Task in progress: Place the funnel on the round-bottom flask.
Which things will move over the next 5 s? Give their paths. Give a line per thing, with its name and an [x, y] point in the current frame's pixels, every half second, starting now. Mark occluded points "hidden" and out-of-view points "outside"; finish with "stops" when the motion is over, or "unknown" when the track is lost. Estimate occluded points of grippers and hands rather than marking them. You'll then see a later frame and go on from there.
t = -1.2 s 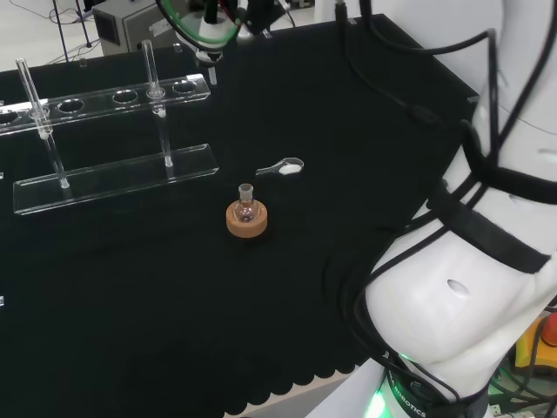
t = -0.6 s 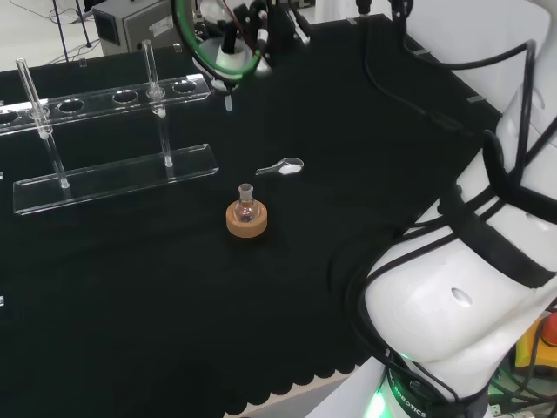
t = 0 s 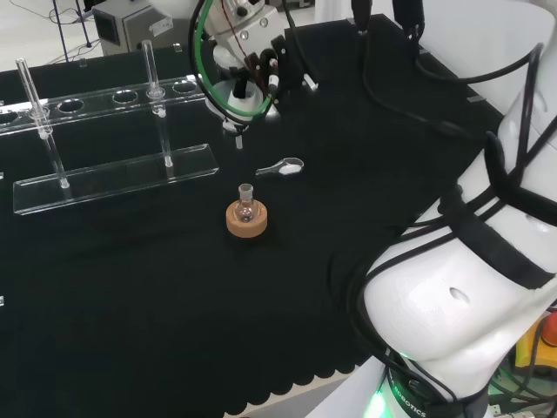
translucent plastic funnel: [234, 111] [238, 124] [241, 137] [245, 150] [243, 153] [242, 156] [242, 160] [244, 161] stops
robot's hand: [242, 106] [249, 130] [251, 140] [251, 144] [249, 147] [249, 150] [248, 155] [249, 157] [253, 157] [251, 161] [248, 163]

